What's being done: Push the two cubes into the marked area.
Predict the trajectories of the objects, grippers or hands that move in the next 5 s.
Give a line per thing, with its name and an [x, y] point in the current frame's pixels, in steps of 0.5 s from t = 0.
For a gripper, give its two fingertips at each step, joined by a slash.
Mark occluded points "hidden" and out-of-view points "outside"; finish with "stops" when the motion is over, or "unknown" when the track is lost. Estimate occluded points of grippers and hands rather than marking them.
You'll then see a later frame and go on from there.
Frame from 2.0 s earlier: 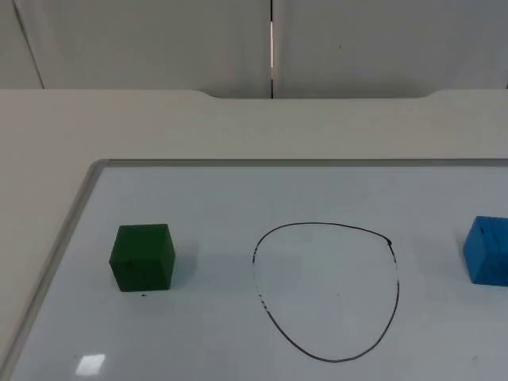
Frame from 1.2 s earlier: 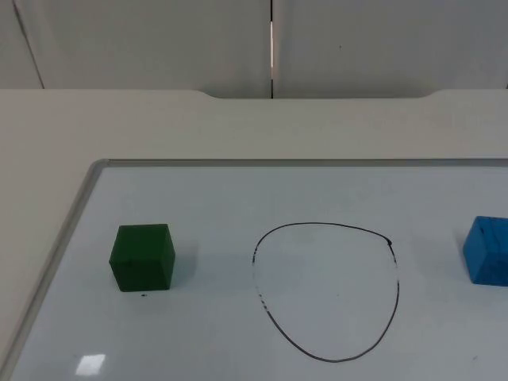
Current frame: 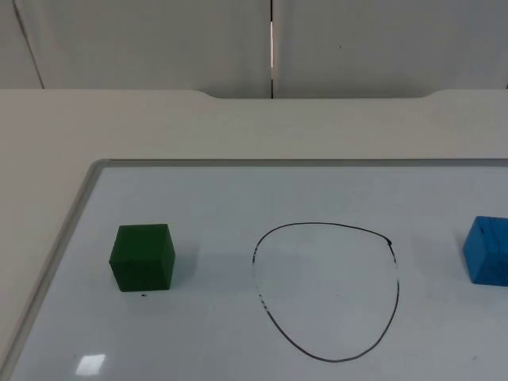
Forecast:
robot's left gripper: outside outside outside outside outside outside outside [7, 228]/[7, 228] [23, 251]/[23, 251] [48, 255]/[48, 255] [70, 255]/[70, 255]

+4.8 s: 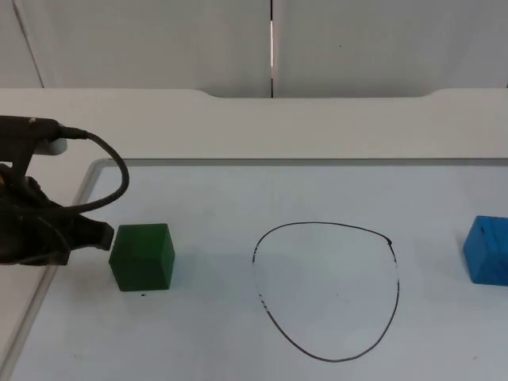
green cube: [143, 258] [143, 258] [146, 259] [157, 258] [179, 256] [195, 256] [200, 255] [210, 255] [224, 258] [231, 260] [237, 260]
robot's left gripper: [63, 255]/[63, 255] [90, 259]/[90, 259] [110, 267]/[111, 267] [130, 265]/[130, 265] [148, 263]/[148, 263] [166, 256]/[166, 256] [168, 248]/[168, 248] [180, 255]/[180, 255] [191, 254]/[191, 254] [205, 261]/[206, 261] [209, 272]/[209, 272]

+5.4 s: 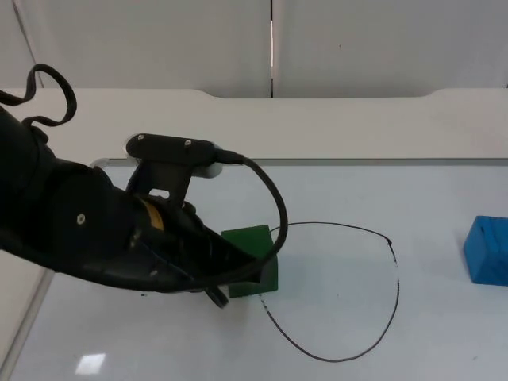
green cube: [249, 261] [261, 257] [262, 257] [275, 257] [288, 258] [302, 258] stops
robot's left gripper: [221, 270]/[221, 270] [232, 251]/[232, 251] [233, 252]/[233, 252] [255, 252]/[255, 252] [266, 255]/[266, 255] [274, 259]/[274, 259] [277, 260]/[277, 260] [277, 260]/[277, 260] [256, 234]/[256, 234] [155, 181]/[155, 181] [43, 179]/[43, 179]

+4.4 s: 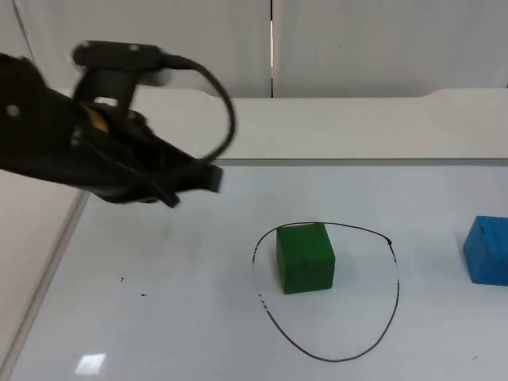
robot's left gripper: [176, 184]/[176, 184] [54, 182]/[54, 182] outside outside outside outside outside stops

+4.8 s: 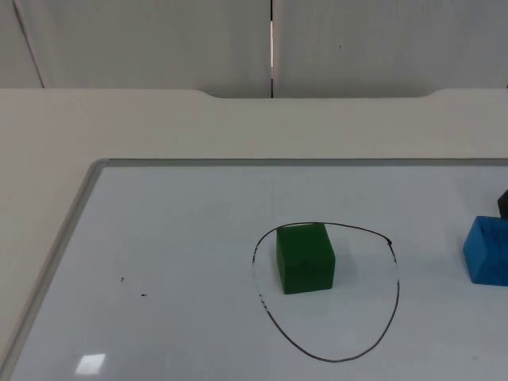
blue cube: [497, 251] [497, 251] [497, 251] [494, 251] [481, 250] [468, 249] [456, 249] [444, 249] [432, 249] [414, 248] [391, 247]
robot's right gripper: outside outside outside outside outside outside outside [496, 242]/[496, 242] [491, 239]/[491, 239] [458, 239]/[458, 239] [439, 224]/[439, 224]

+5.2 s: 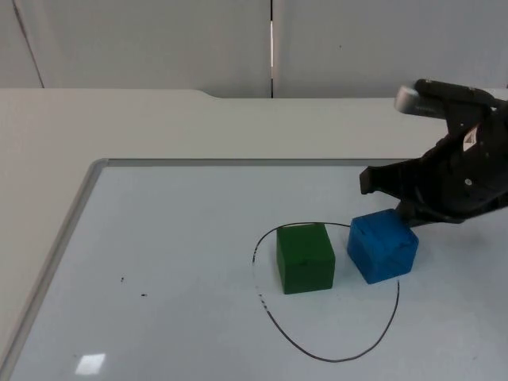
blue cube: [383, 246] [376, 248] [369, 249] [361, 251] [350, 253] stops
robot's right gripper: [424, 217]/[424, 217] [422, 226]/[422, 226] [413, 242]/[413, 242] [401, 238]/[401, 238] [390, 234]/[390, 234] [395, 196]/[395, 196] [432, 105]/[432, 105] outside outside outside outside

